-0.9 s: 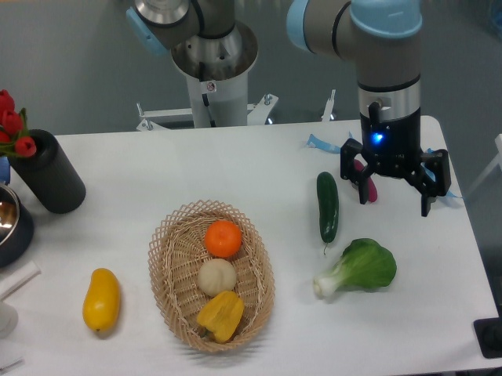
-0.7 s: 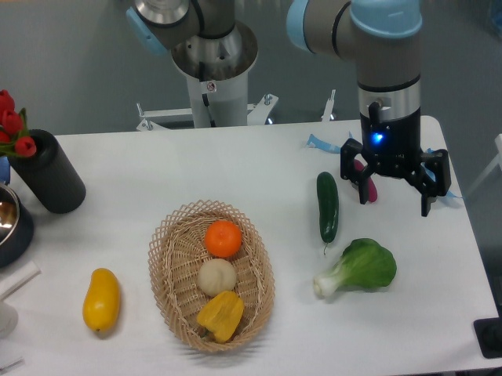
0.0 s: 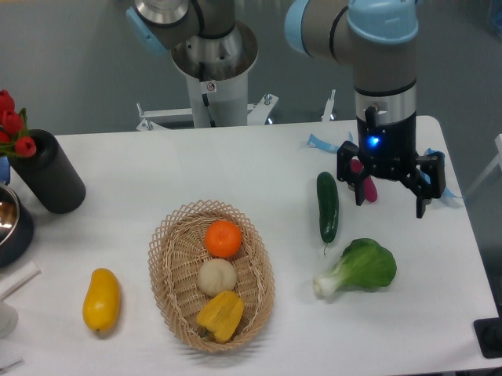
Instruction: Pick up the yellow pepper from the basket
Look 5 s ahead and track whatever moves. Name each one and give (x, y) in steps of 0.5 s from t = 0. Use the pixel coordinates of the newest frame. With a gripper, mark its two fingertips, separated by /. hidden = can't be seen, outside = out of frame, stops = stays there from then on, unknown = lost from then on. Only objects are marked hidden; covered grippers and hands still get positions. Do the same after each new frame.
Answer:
gripper: (415, 216)/(360, 204) (412, 216)/(355, 210) (377, 230)/(323, 222) (350, 242)/(299, 235) (308, 266)/(260, 256) (269, 287)/(223, 275) (250, 307)/(206, 292) (247, 312)/(203, 296) (247, 315)/(204, 299) (246, 316)/(204, 301) (243, 318)/(202, 303)

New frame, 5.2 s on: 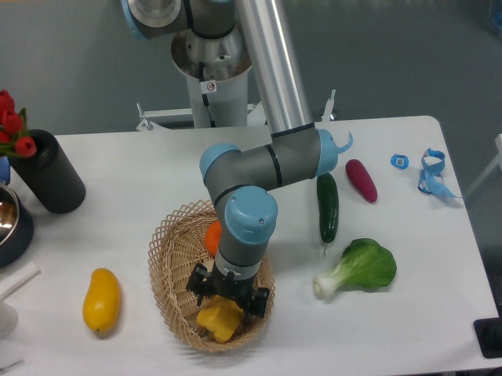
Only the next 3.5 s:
yellow bell pepper: (220, 316) (220, 316) (220, 316) (221, 320) (220, 321) (226, 318) (258, 311) (300, 305)
gripper: (243, 318)/(201, 302) (244, 319)/(202, 303) (243, 319)/(202, 304) (242, 318)/(209, 306) (239, 318)/(212, 308) (239, 316)/(212, 307) (276, 309)/(243, 301) (334, 299)/(297, 294)

